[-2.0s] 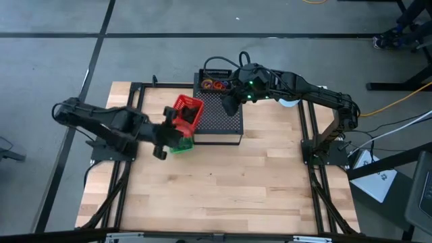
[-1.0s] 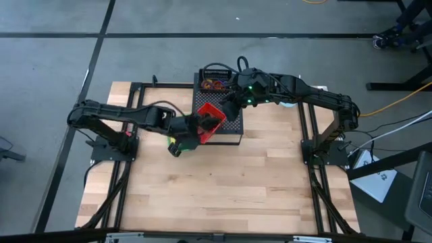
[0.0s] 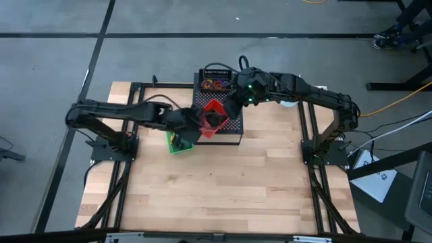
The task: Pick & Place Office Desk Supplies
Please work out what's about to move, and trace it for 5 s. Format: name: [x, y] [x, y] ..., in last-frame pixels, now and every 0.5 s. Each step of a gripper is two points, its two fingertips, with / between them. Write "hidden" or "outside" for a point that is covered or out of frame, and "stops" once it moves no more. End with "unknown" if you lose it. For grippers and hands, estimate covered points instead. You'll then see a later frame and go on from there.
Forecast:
red basket with black clips: [211, 118] [210, 118] [210, 118] [211, 118] [211, 110] [213, 105] stops
robot's left gripper: [204, 126]/[201, 132] [184, 135]/[183, 143] [178, 147]/[177, 156] [178, 149]/[176, 158] [177, 147]/[176, 156] [176, 146]/[175, 154] [176, 146]/[175, 154] [175, 147]/[174, 155] stops
robot's right gripper: [223, 101]/[226, 98] [228, 106]/[233, 101] [222, 110]/[227, 105] [224, 108]/[225, 107] [225, 102]/[225, 102] [229, 102]/[230, 102] [231, 103]/[231, 103] [227, 102]/[228, 102] [227, 103]/[228, 103] [232, 105]/[233, 105] [231, 103]/[231, 103]

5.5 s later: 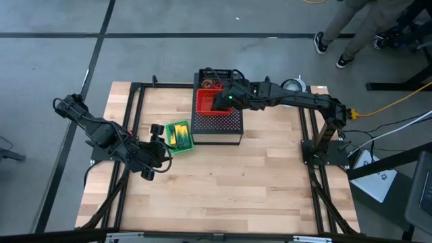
green basket with yellow boxes: [179, 136] [179, 136] [179, 136] [179, 136] [180, 143] [181, 153] [183, 164] [191, 171] [204, 175] [215, 180] [215, 183]
robot's left gripper: [175, 149]/[173, 157] [170, 155]/[168, 162] [165, 151]/[163, 158] [166, 149]/[163, 155] [176, 150]/[173, 155] [176, 159]/[175, 160] [174, 182]/[174, 182] [172, 189]/[172, 190] [190, 194]/[190, 194] [207, 196]/[205, 198] [205, 192]/[200, 199]
robot's right gripper: [227, 101]/[232, 101] [227, 105]/[234, 104] [224, 129]/[230, 124] [223, 134]/[229, 128] [222, 137]/[227, 131] [222, 137]/[227, 131] [222, 143]/[228, 137] [225, 159]/[229, 150] [221, 178]/[226, 172] [223, 181]/[228, 176] [223, 180]/[229, 175]

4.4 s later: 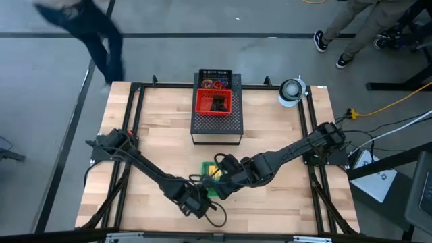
green basket with yellow boxes: [215, 179] [215, 182] [214, 184] [213, 183] [214, 184] [216, 186] [214, 186] [197, 182] [186, 172] [185, 173] [181, 172]
robot's left gripper: [206, 195]/[205, 196] [208, 194]/[203, 201] [191, 181]/[187, 189] [183, 180]/[180, 187] [182, 180]/[179, 188] [182, 179]/[179, 187] [180, 174]/[178, 183] [173, 173]/[170, 180] [175, 184]/[173, 188] [178, 175]/[176, 179] [173, 179]/[173, 179]
robot's right gripper: [221, 181]/[227, 176] [223, 180]/[228, 175] [227, 186]/[234, 182] [226, 184]/[233, 180] [223, 182]/[229, 178] [225, 182]/[226, 182] [222, 175]/[222, 175] [208, 174]/[208, 174] [196, 164]/[196, 164] [195, 166]/[196, 166] [192, 173]/[195, 171]

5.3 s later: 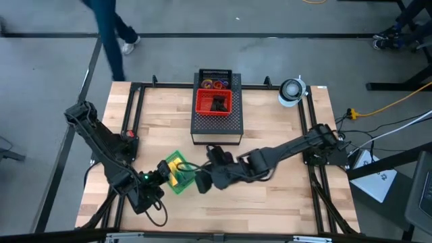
green basket with yellow boxes: [178, 172] [195, 149] [206, 135] [209, 134] [211, 132] [211, 127] [211, 122] stops
robot's left gripper: [170, 179]/[170, 179] [194, 166]/[194, 166] [203, 150]/[203, 150] [210, 145]/[210, 145] [206, 139]/[206, 139] [209, 136]/[209, 136] [210, 130]/[210, 131] [212, 128]/[212, 130] [213, 128]/[212, 136] [184, 160]/[179, 169] [143, 188]/[135, 197]
robot's right gripper: [195, 173]/[201, 169] [227, 167]/[233, 162] [228, 171]/[233, 164] [227, 174]/[233, 166] [227, 174]/[233, 166] [227, 174]/[233, 167] [227, 175]/[233, 168] [227, 175]/[233, 168] [227, 176]/[233, 168] [231, 210]/[232, 198] [247, 238]/[246, 225]

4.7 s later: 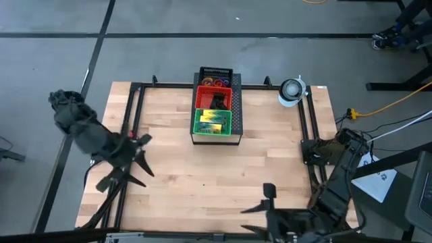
robot's left gripper: [159, 171]/[153, 181] [149, 185]/[143, 193] [153, 184]/[148, 190] [161, 172]/[157, 179] [161, 169]/[157, 176] [165, 167]/[162, 173] stops
robot's right gripper: [240, 223]/[240, 211] [254, 234]/[252, 221] [273, 208]/[270, 197] [283, 196]/[279, 186] [278, 186]/[276, 178] [279, 201]/[276, 192] [305, 206]/[298, 198] [321, 210]/[312, 203] [322, 212]/[312, 207] [303, 196]/[294, 190] [295, 187]/[287, 180]

